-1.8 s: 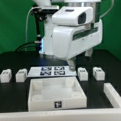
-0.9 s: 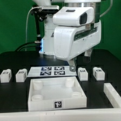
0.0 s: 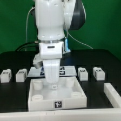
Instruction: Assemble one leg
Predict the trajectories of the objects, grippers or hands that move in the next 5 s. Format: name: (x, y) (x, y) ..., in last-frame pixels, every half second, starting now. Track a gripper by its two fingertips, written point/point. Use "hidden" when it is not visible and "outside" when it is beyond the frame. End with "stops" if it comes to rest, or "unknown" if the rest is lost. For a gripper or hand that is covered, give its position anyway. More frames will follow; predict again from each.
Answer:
white square tabletop: (56, 93) (56, 93) (54, 93) (53, 93) (66, 96) (83, 99) stops
gripper: (54, 87)/(54, 78) (54, 87)/(54, 80) (54, 84)/(54, 83) (54, 84)/(54, 83) (66, 86)/(66, 85) (80, 89)/(80, 88) (80, 89)/(80, 88) (81, 93)/(79, 85) (81, 94)/(79, 85) (90, 73)/(94, 67) (94, 69)/(106, 64)

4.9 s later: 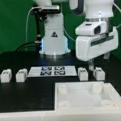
white table leg with tags: (99, 74) (99, 74) (99, 74) (99, 74) (99, 74) (101, 73) (101, 73) (101, 72) (104, 60) (108, 47) (107, 49)
gripper: (94, 69)/(105, 64) (93, 71)/(110, 68) (92, 68)/(109, 66) (93, 71)/(110, 70) (94, 73)/(110, 73) (96, 74)/(108, 74) (98, 74)/(105, 74) (98, 74)/(105, 74) (99, 63)/(107, 62) (106, 47)/(114, 46) (101, 42)/(110, 40)

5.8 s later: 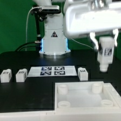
white table leg with tags: (106, 53) (108, 61) (109, 69) (110, 83) (109, 88) (108, 91) stops
gripper: (102, 48)/(112, 47) (104, 60)/(115, 58) (103, 66)/(114, 65) (105, 81)/(116, 79) (104, 86)/(114, 84) (103, 89)/(114, 87) (98, 90)/(119, 86) (97, 90)/(120, 85) (100, 82)/outside (102, 86)/outside (99, 90)/outside

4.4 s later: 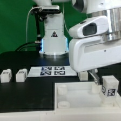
gripper: (102, 84)/outside (99, 90)/outside (105, 88)/(117, 86) (102, 87)/(115, 89) (105, 85)/(112, 90) (105, 84)/(118, 93) (99, 87)/outside (97, 92)/outside (103, 90)/(115, 90) (103, 88)/(112, 91) (109, 87)/(114, 91)

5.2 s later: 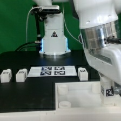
gripper: (109, 87)/(115, 91) (102, 86)/outside (99, 89)/outside (103, 88)/(116, 88) (105, 88)/(113, 91) (108, 88)/(114, 92) (100, 87)/outside (95, 92)/outside (102, 91)/(115, 90) (102, 89)/(111, 92) (104, 88)/(111, 93)

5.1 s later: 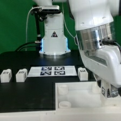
gripper: (102, 87)/(113, 94) (95, 89)/(120, 91) (97, 91)/(119, 89) (103, 90)/(114, 91) (110, 88)/(113, 93) (104, 88)/(115, 96) (95, 90)/(119, 93) (98, 91)/outside (104, 90)/(116, 92) (108, 90)/(112, 94) (104, 88)/(116, 96)

